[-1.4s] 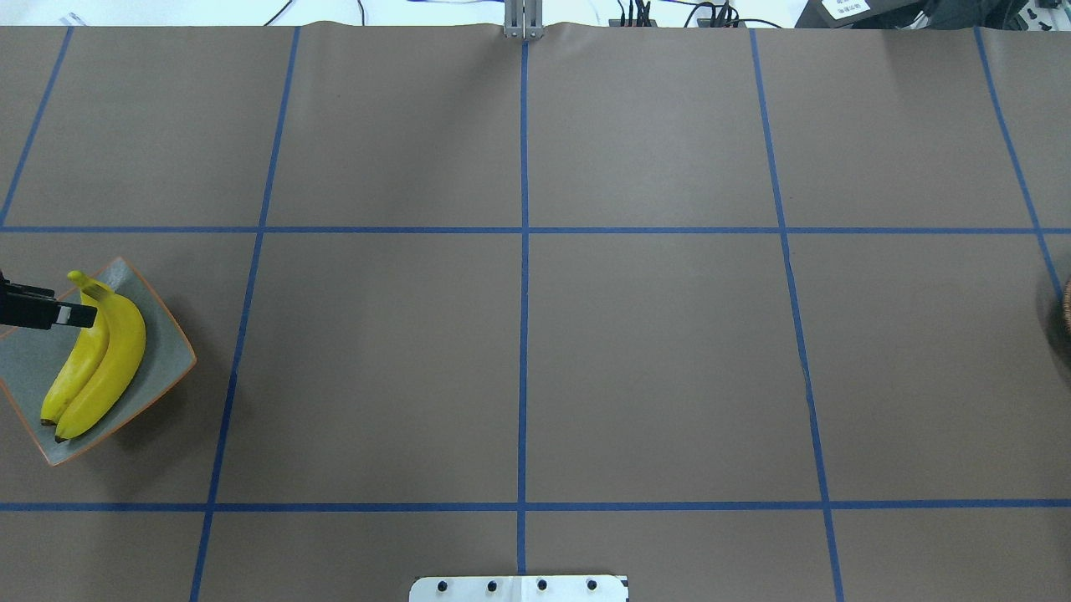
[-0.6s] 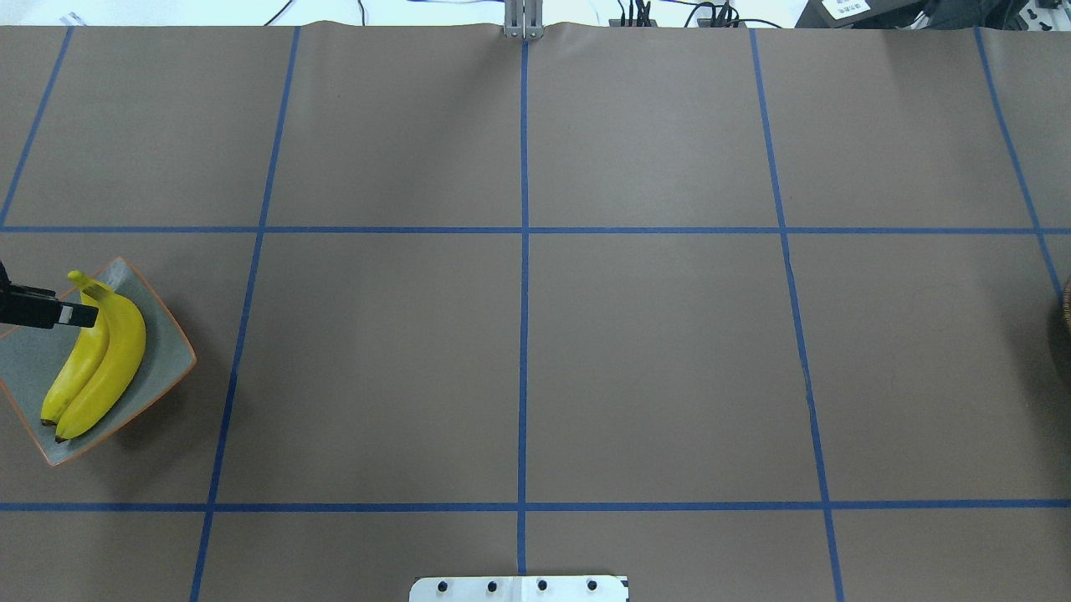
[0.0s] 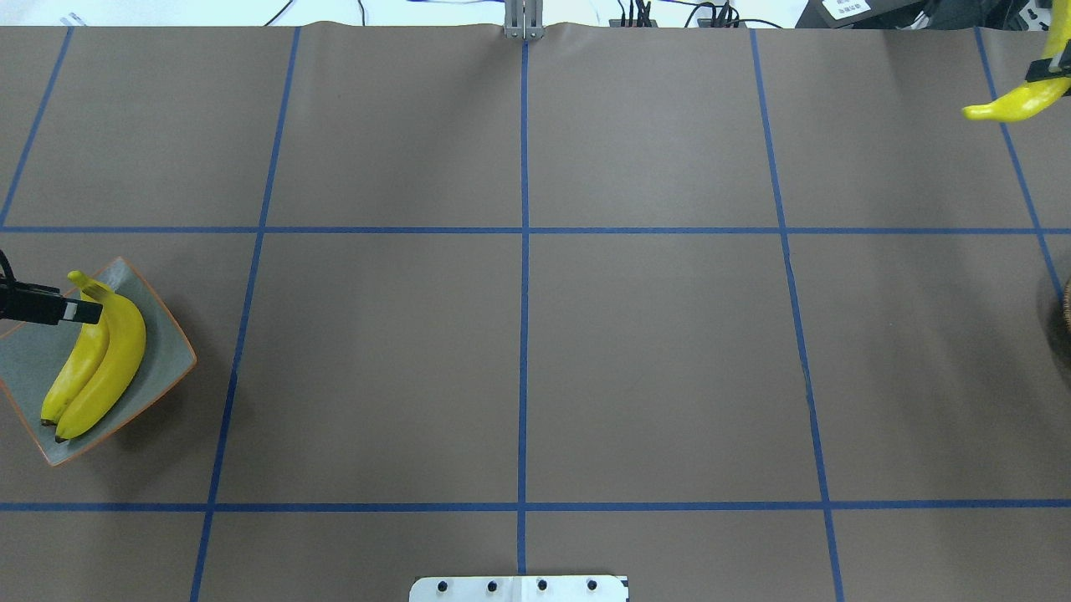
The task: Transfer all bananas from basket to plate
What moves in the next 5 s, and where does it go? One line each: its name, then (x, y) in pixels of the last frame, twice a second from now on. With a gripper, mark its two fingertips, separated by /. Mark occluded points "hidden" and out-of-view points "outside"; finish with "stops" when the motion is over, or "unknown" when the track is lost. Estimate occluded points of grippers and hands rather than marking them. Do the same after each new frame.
curved bright yellow banana: (1038, 87) (894, 91) (751, 95) (646, 115) (584, 152) (551, 170) (530, 175) (522, 180) (520, 188) (517, 193) (515, 196)
robot's left gripper: (59, 299)/(99, 315) (88, 273)/(126, 291) (178, 205)/(216, 206) (258, 166)/(299, 134) (367, 157)/(406, 102) (421, 134)/(458, 72) (445, 132)/(483, 72) (461, 151)/(500, 93) (485, 162)/(521, 111) (491, 159)/(522, 117) (494, 157)/(521, 121)
robot's right gripper: (1014, 68)/(1033, 82) (824, 42)/(846, 50) (701, 98)/(727, 103) (617, 159)/(649, 161) (572, 192)/(605, 190) (541, 209)/(575, 206) (521, 213)/(555, 210) (516, 218)/(550, 214) (511, 224)/(545, 219) stops

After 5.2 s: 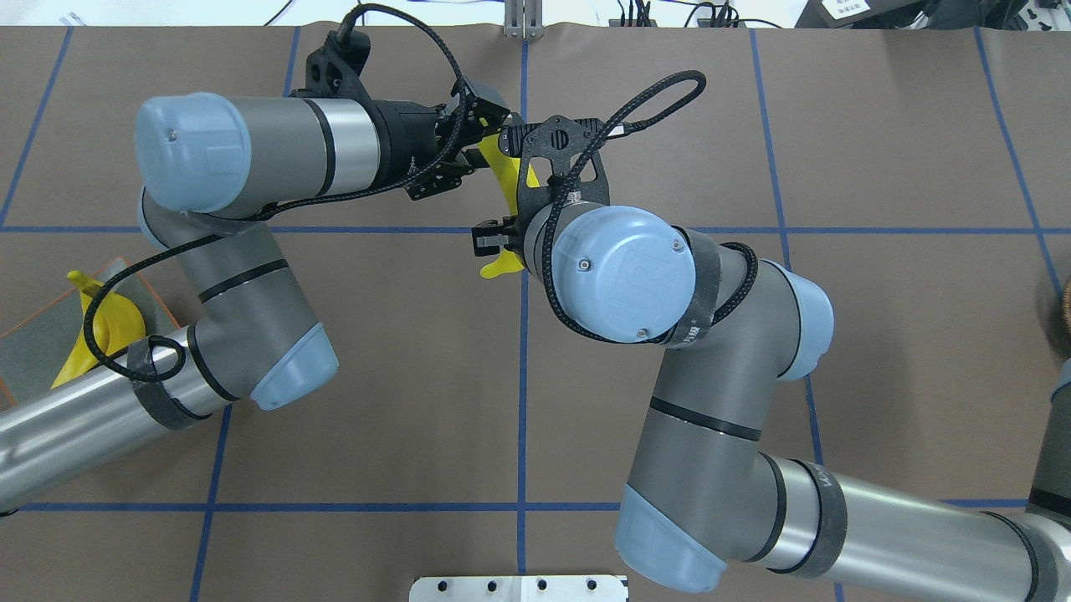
curved bright yellow banana: (515, 196) (521, 195) (525, 194) (501, 207) (428, 239) (300, 303) (201, 353) (137, 383) (113, 389) (120, 383) (120, 383)
robot's left gripper: (495, 156)/(520, 122) (501, 151)/(520, 124) (499, 148)/(517, 123) (470, 155)/(489, 135) (374, 200)/(392, 182) (260, 268)/(284, 256) (185, 307)/(214, 297) (112, 330)/(146, 323) (96, 339)/(133, 334) (78, 330)/(159, 327) (75, 287)/(159, 290)
robot's right gripper: (506, 226)/(540, 221) (506, 225)/(541, 220) (491, 217)/(567, 206) (557, 151)/(634, 140) (693, 96)/(765, 77) (783, 79)/(853, 54) (796, 79)/(865, 53) (796, 80)/(865, 54) (795, 80)/(864, 55) (796, 80)/(865, 55) (807, 100)/(874, 75)

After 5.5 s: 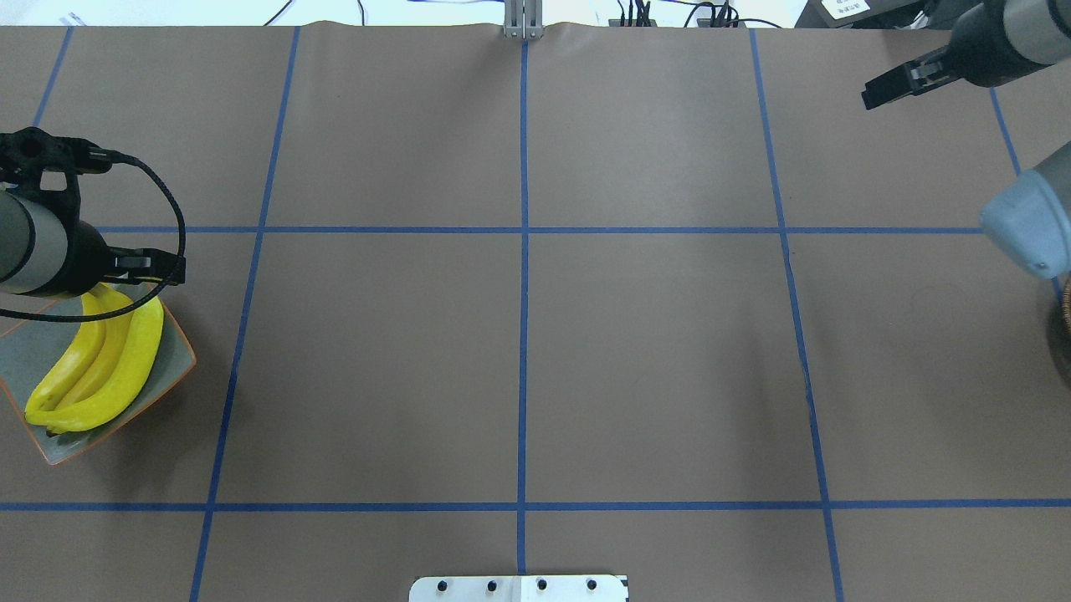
robot's left gripper: (91, 271)/(176, 274) (103, 264)/(188, 267) (111, 263)/(195, 266) stops
robot's right gripper: (898, 101)/(965, 74) (1069, 133)/outside outside outside outside outside outside outside outside outside outside

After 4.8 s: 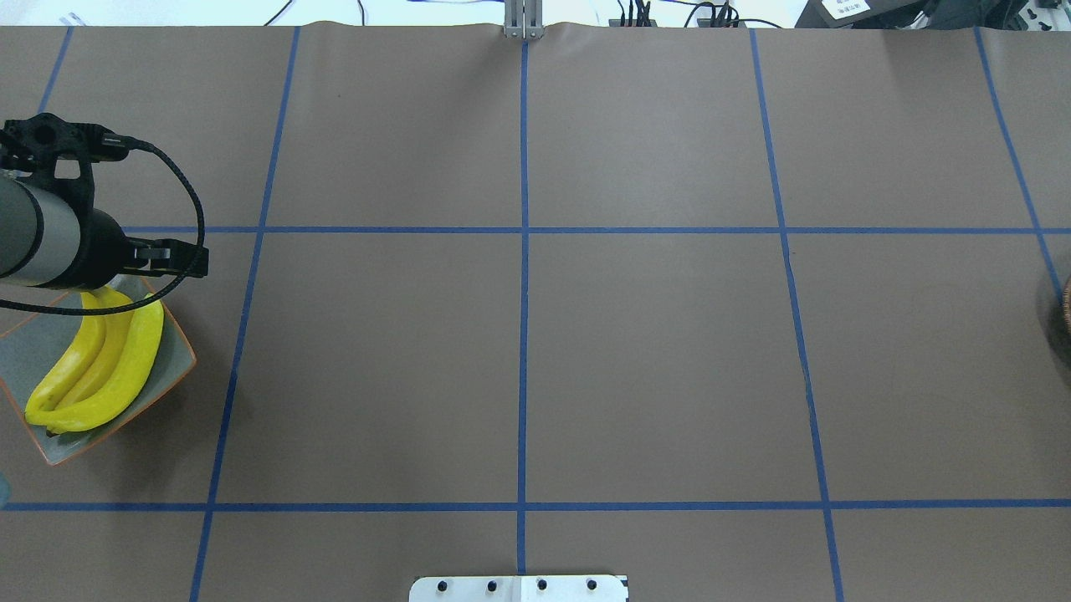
darker yellow banana: hidden hidden hidden hidden hidden hidden (938, 110) (780, 118) (681, 157) (603, 195) (538, 219)
robot's left gripper: (115, 266)/(198, 269) (116, 265)/(199, 268) (117, 266)/(200, 269) (117, 266)/(200, 268) (117, 266)/(200, 268) (123, 263)/(205, 266) (155, 250)/(236, 249) (257, 209)/(335, 191) (327, 195)/(400, 176) (386, 225)/(458, 210) (413, 239)/(488, 222)
robot's right gripper: outside outside outside outside outside outside (977, 26)/(989, 29) (813, 35)/(824, 40) (715, 64)/(726, 68) (626, 95)/(638, 99) (561, 113)/(575, 116)

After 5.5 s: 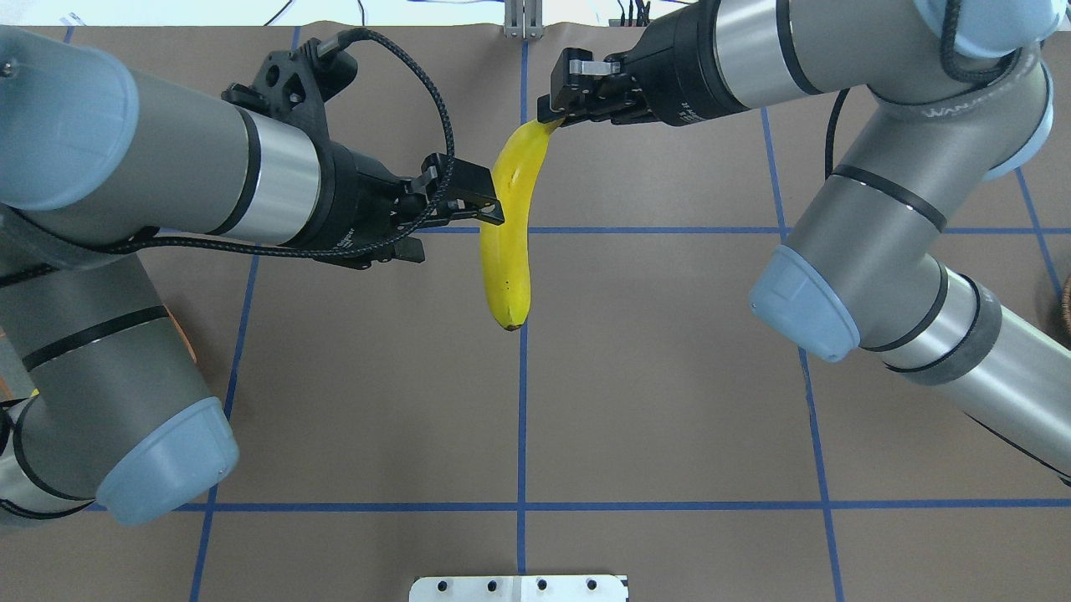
darker yellow banana: (509, 224) (505, 218) (501, 212) (499, 212) (495, 216) (477, 222) (457, 228) (436, 234) (346, 253) (229, 277) (131, 299)
robot's left gripper: (424, 247)/(497, 214) (434, 262)/(505, 222) (456, 288)/(527, 249) (464, 290)/(528, 254) (476, 286)/(523, 260) (485, 282)/(516, 266) (484, 283)/(514, 267) (452, 292)/(481, 276) (342, 323)/(371, 311) (200, 325)/(229, 327) (80, 333)/(105, 350)
robot's right gripper: (538, 112)/(551, 115) (533, 101)/(547, 105) (531, 98)/(545, 101) (529, 96)/(543, 100) (524, 101)/(538, 105) (521, 99)/(536, 103) (505, 78)/(570, 96) (574, 62)/(641, 82) (681, 45)/(745, 52) (783, 46)/(843, 43) (869, 46)/(927, 36)

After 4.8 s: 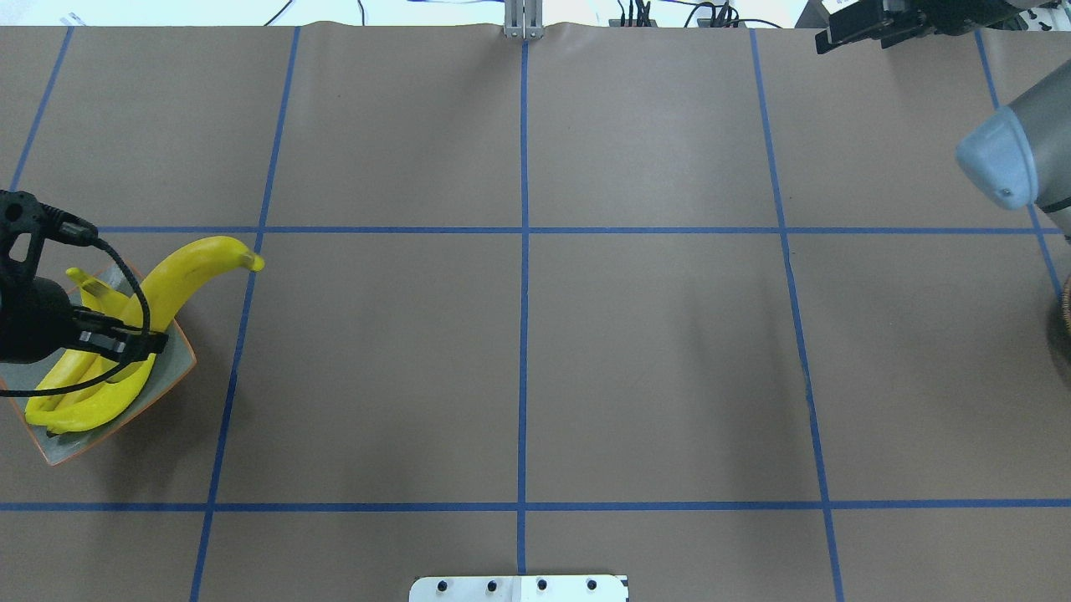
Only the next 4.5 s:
darker yellow banana: (167, 289) (101, 309) (88, 323) (82, 330) (73, 342) stops
robot's left gripper: (136, 331)/(164, 342) (37, 331)/(57, 355) (30, 335)/(44, 359) (29, 337)/(43, 363) (6, 310)/(40, 366) outside outside outside outside outside
robot's right gripper: (820, 45)/(879, 39) (947, 53)/(1002, 38) (1023, 79)/outside (1027, 81)/outside (1027, 80)/outside (1051, 87)/outside outside outside outside outside

